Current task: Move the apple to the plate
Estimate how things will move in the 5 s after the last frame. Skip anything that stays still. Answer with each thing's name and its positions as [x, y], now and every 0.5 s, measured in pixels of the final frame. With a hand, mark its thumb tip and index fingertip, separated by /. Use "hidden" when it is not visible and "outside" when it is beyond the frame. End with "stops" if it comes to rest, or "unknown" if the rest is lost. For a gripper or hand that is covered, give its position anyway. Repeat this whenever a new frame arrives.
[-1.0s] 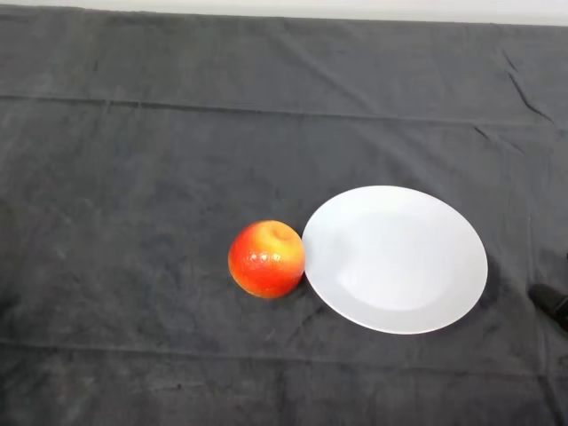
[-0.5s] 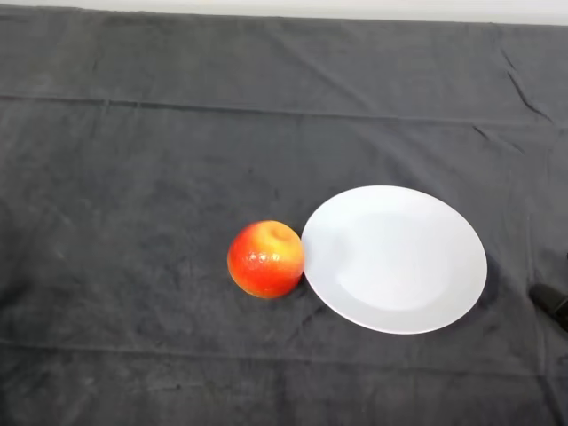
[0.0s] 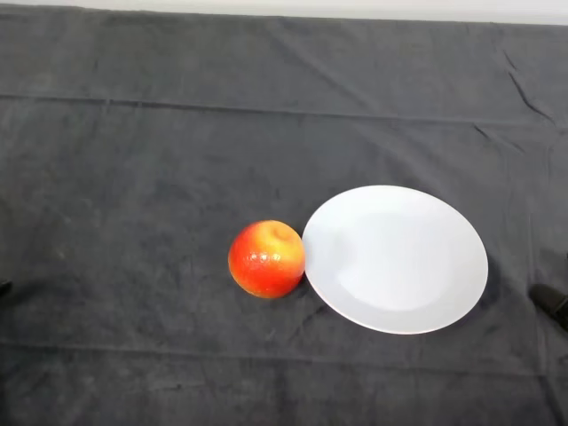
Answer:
red and yellow apple: [266, 259] [266, 259] [266, 259] [266, 259] [266, 259] [266, 259] [266, 259] [267, 262] [266, 232] [306, 209] [370, 239]
left robot hand: [11, 284]/[0, 124] [61, 240]/[0, 71] [146, 235]/[2, 62] [199, 280]/[104, 94] [256, 316]/[190, 127] [276, 346]/[227, 161] [283, 335]/[242, 153] [284, 304]/[282, 213] [282, 277]/[280, 181] [319, 256]/[322, 157] [376, 286]/[398, 188]

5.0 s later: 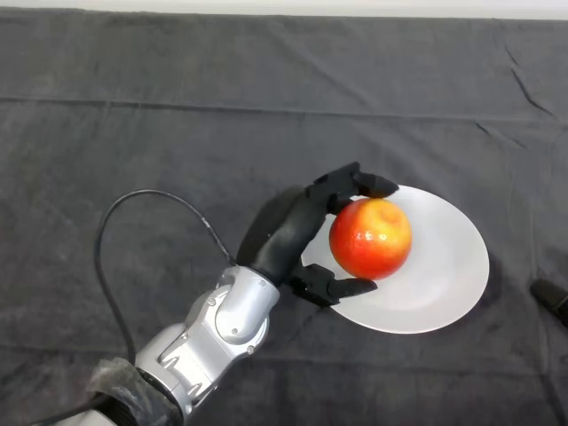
red and yellow apple: [370, 239] [382, 256] [390, 229] [414, 201] [444, 236] [379, 239] [367, 236] [400, 225] [424, 235] [380, 227] [396, 231]
left robot hand: [376, 286]/[398, 188] [385, 304]/[406, 193] [376, 334]/[378, 138] [283, 261]/[248, 59] [150, 201]/[0, 22] [20, 203]/[0, 44] outside outside outside outside outside

